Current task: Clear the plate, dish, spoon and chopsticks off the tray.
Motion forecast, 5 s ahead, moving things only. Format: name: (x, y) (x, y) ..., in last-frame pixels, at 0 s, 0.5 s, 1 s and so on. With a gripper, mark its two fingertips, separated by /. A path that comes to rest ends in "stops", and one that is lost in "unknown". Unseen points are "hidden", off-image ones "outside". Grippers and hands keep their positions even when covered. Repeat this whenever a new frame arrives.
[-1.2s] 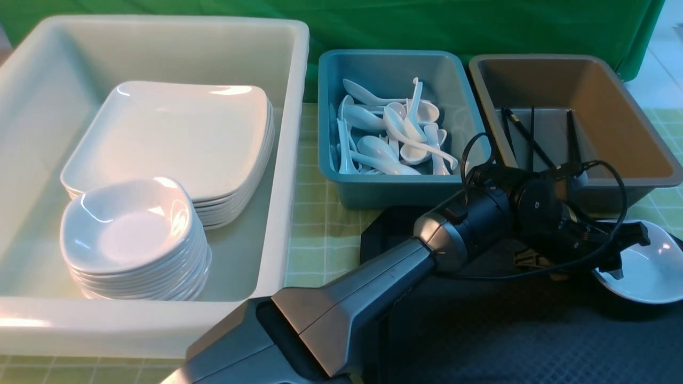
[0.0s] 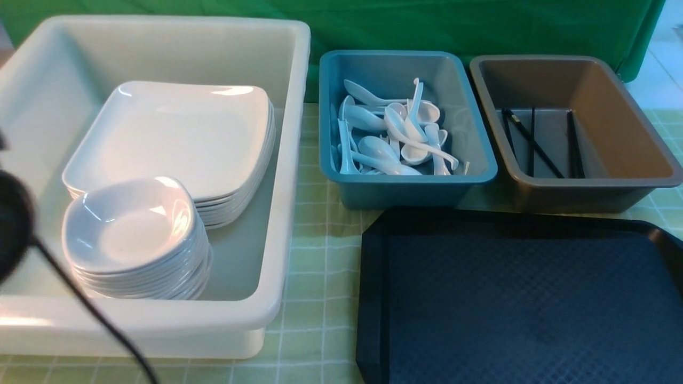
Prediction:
small white dish: hidden (241, 57) (110, 168) (127, 209) (126, 221) stops
robot's left gripper: outside (190, 44)/(192, 44) (69, 198)/(71, 197) (79, 226)/(85, 222) (40, 238)/(82, 215) (27, 185)/(35, 182) (51, 177)/(52, 177) (51, 169)/(51, 169) (51, 175)/(52, 174) (53, 175)/(54, 175) (48, 193)/(49, 193)

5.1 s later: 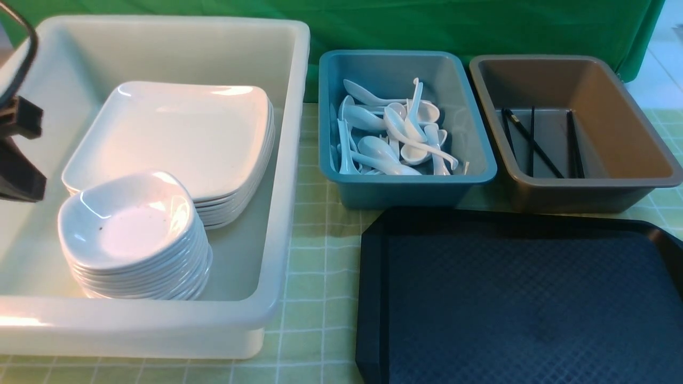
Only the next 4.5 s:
robot's left gripper: (40, 187)/(40, 187) outside outside outside outside (10, 350)/(12, 350) stops

